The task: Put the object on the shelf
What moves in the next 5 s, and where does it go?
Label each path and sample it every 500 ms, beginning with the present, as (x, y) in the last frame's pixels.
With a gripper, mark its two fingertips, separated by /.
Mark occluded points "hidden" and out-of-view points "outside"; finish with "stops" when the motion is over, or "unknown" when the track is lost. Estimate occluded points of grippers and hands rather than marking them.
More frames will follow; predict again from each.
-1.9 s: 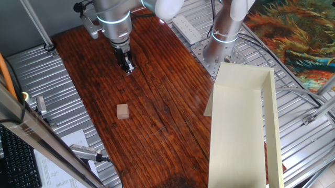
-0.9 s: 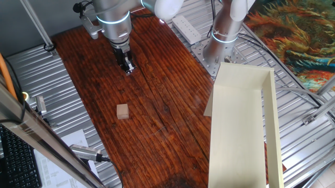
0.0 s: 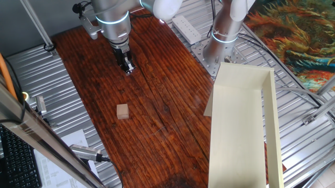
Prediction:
gripper: (127, 73)/(127, 73) (127, 73)/(127, 73) (127, 73)/(127, 73) (126, 74)/(126, 74) (120, 79)/(120, 79) (117, 87)/(115, 86) (120, 99)/(113, 97) (125, 108)/(111, 102) (127, 109)/(111, 103) (129, 110)/(112, 105) (129, 109)/(112, 106)

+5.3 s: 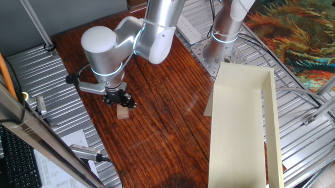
gripper: (129, 109)/(112, 106) (129, 109)/(112, 107) (131, 109)/(114, 107) (130, 110)/(116, 109) (130, 111)/(118, 110) (130, 111)/(118, 110) (128, 109)/(119, 108) (129, 105)/(119, 102) stops

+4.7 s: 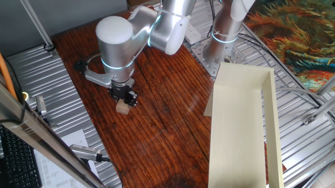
small wooden block: (123, 107) (129, 107) (134, 107) (139, 108) (147, 106) (158, 105) (161, 105) (168, 104) (182, 104) (190, 103) (196, 101)
gripper: (129, 106)/(119, 102) (137, 106)/(127, 102) (145, 107)/(135, 102) (145, 107)/(135, 102) (154, 105)/(143, 101) (167, 103)/(156, 99) (168, 103)/(157, 98) (173, 102)/(161, 98) (190, 103)/(176, 100) (198, 106)/(186, 102) (203, 98)/(191, 94)

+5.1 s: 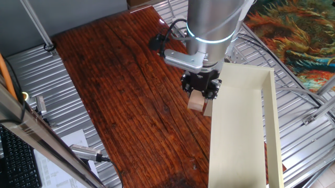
small wooden block: (196, 101) (197, 101) (213, 103) (225, 103) (229, 104) (231, 105) (231, 106) (231, 107) stops
gripper: (203, 99)/(190, 95) (203, 99)/(190, 95) (218, 101)/(205, 98) (231, 100)/(218, 96) (236, 100)/(223, 96) (237, 101)/(223, 98) (237, 104)/(224, 101) stops

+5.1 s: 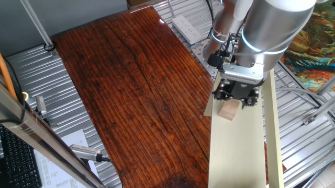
gripper: (239, 106)/(221, 102) (245, 103)/(221, 97) (229, 96)/(211, 93) (203, 94)/(191, 92) (188, 91)/(178, 90) (183, 92)/(183, 92) (184, 90)/(184, 90) (164, 82)/(164, 82) (150, 78)/(150, 78) (150, 78)/(150, 78) (141, 73)/(141, 73)

